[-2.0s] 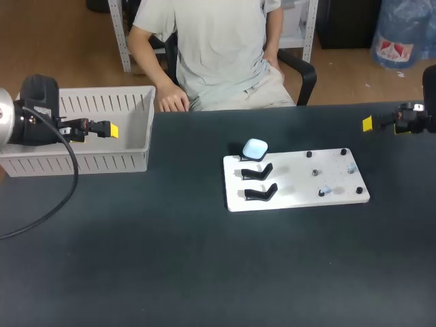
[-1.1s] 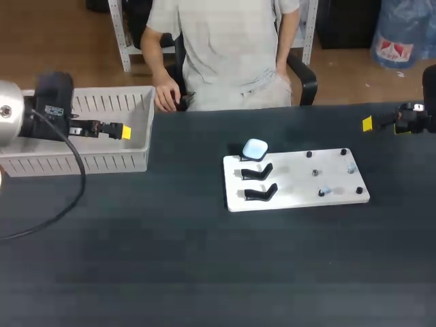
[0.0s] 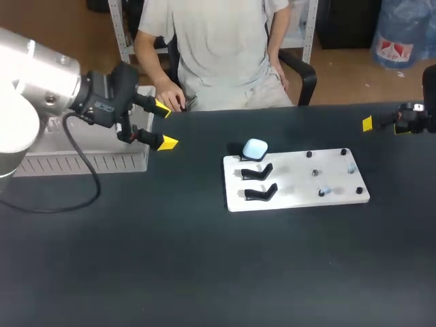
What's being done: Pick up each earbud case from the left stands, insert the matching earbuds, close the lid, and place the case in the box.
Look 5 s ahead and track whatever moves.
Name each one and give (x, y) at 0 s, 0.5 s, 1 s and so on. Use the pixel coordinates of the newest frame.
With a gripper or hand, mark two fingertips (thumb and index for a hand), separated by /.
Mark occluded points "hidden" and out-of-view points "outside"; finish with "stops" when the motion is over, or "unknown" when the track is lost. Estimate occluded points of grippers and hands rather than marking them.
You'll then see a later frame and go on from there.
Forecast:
light blue earbud case: (255, 149) (255, 149) (255, 149) (255, 149) (255, 149) (255, 149) (255, 149) (255, 149) (255, 148) (253, 139) (249, 130)
hand on the left: (184, 107)/(180, 112) (183, 100)/(177, 107) (181, 95)/(177, 103) (183, 97)/(177, 104) (184, 99)/(177, 104) (234, 38)/(233, 49) (240, 23)/(242, 33) (247, 9)/(252, 16) (250, 7)/(256, 15) (242, 11)/(243, 20) (240, 8)/(241, 17)
hand on the right: (272, 69)/(285, 89) (270, 56)/(283, 74) (268, 52)/(276, 71) (267, 59)/(280, 76) (287, 35)/(290, 55) (274, 8)/(253, 32) (263, 6)/(252, 25) (252, 3)/(251, 19) (252, 5)/(252, 20) (247, 10)/(243, 20) (245, 9)/(240, 17)
robot's left gripper: (167, 114)/(173, 143) (201, 120)/(205, 147) (222, 129)/(223, 149) (232, 139)/(233, 150) (242, 144)/(242, 154) (248, 144)/(248, 158) (251, 146)/(252, 158) (253, 145)/(254, 157) (255, 146)/(255, 155) (255, 144)/(255, 151) (252, 123)/(252, 130)

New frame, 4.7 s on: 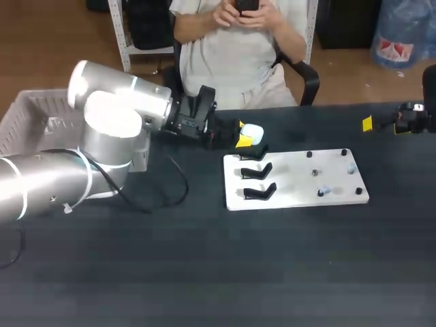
light blue earbud case: (251, 134) (248, 126) (245, 125) (246, 128) (258, 133) (271, 140) (275, 140) (274, 138) stops
hand on the left: (238, 13)/(235, 22) (242, 5)/(245, 14) (242, 3)/(244, 12) (239, 5)/(237, 14) (243, 6)/(240, 15) (248, 8)/(244, 16) (252, 8)/(249, 18) (252, 8)/(253, 16) (250, 7)/(256, 15) stops
hand on the right: (243, 13)/(238, 20) (246, 6)/(241, 14) (247, 5)/(241, 11) (247, 6)/(240, 10) (248, 5)/(241, 10) (251, 5)/(245, 12) (254, 3)/(249, 14) (258, 1)/(247, 5) stops
robot's left gripper: (252, 134)/(252, 140) (252, 124)/(252, 131) (246, 126)/(246, 134) (245, 126)/(246, 134) (261, 133)/(261, 141) (273, 138)/(273, 146) (277, 138)/(277, 146) stops
robot's right gripper: (367, 127)/(396, 130) (367, 127)/(396, 130) (367, 127)/(396, 130) (367, 127)/(396, 130) (358, 138)/(387, 139) (340, 156)/(368, 151) (326, 159)/(355, 153) (309, 154)/(339, 148) (286, 148)/(316, 141) (281, 146)/(310, 140) (280, 142)/(309, 137)

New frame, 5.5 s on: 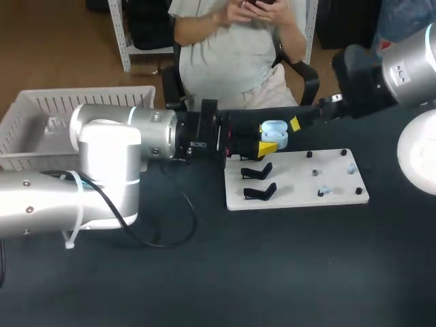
light blue earbud: (352, 168) (352, 168) (352, 168) (352, 168) (352, 168) (352, 169) (353, 168) (349, 161) (338, 147) (319, 137) (298, 128)
robot's right gripper: (295, 126)/(324, 119) (333, 148)/(368, 139) (341, 165)/(378, 153) (345, 170)/(365, 162) (349, 171)/(362, 166) (351, 171)/(359, 168) (351, 171)/(358, 169) (350, 164)/(357, 162) (339, 150)/(347, 147) (303, 136)/(311, 133) (297, 132)/(305, 129)

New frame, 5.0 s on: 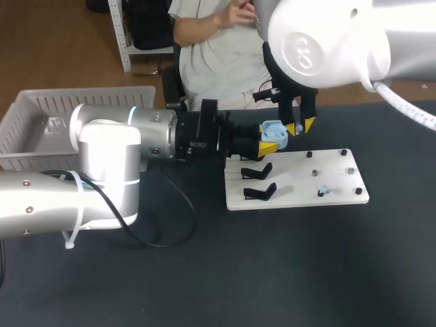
light blue earbud case: (275, 135) (275, 135) (275, 135) (275, 135) (276, 138) (278, 140) stops
light blue earbud: (298, 128) (288, 127) (285, 125) (284, 124) (285, 127) (287, 130) (287, 133) (286, 136) stops
robot's left gripper: (276, 136)/(276, 145) (276, 136)/(276, 145) (276, 136)/(276, 145) (276, 136)/(276, 145) (276, 136)/(276, 145) (278, 139)/(278, 147) (281, 144)/(281, 152) stops
robot's right gripper: (297, 132)/(305, 129) (286, 130)/(295, 130) (283, 127)/(292, 128) (282, 124)/(290, 125) (282, 132)/(289, 134) (283, 132)/(291, 135) (289, 136)/(296, 138) (286, 138)/(293, 140) stops

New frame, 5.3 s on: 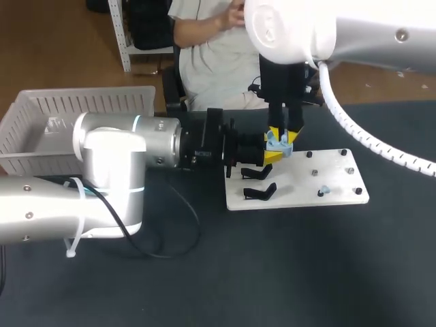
hand on the left: (244, 3)/(251, 15) (243, 3)/(250, 15) (247, 2)/(256, 14) (247, 2)/(255, 15) (247, 2)/(255, 15) (247, 2)/(254, 16) (247, 3)/(254, 16) (248, 2)/(255, 16) (249, 1)/(257, 15) stops
robot's right gripper: (284, 141)/(292, 143) (282, 144)/(291, 146) (278, 137)/(305, 144) (297, 157)/(331, 160) (318, 173)/(348, 178) (328, 182)/(349, 185) (325, 188)/(343, 188) (323, 190)/(339, 190) (323, 192)/(335, 192) (325, 192)/(332, 193) (326, 189)/(333, 189)

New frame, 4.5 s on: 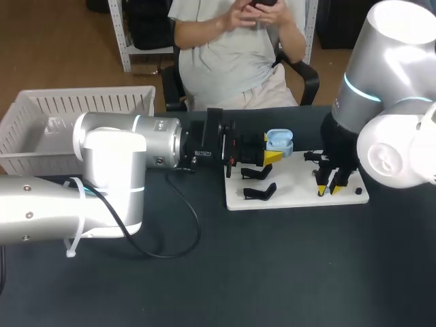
light blue earbud: (326, 190) (330, 184) (333, 177) (324, 160) (311, 141) (298, 137) (292, 139) (285, 137) (278, 136) (275, 136) (275, 136)
robot's right gripper: (325, 192)/(332, 193) (326, 189)/(333, 189) (330, 181)/(337, 182) (333, 159)/(341, 159) (308, 143)/(316, 143) (298, 139)/(306, 138) (289, 143)/(297, 141) (279, 136)/(287, 134) (273, 138)/(281, 135) stops

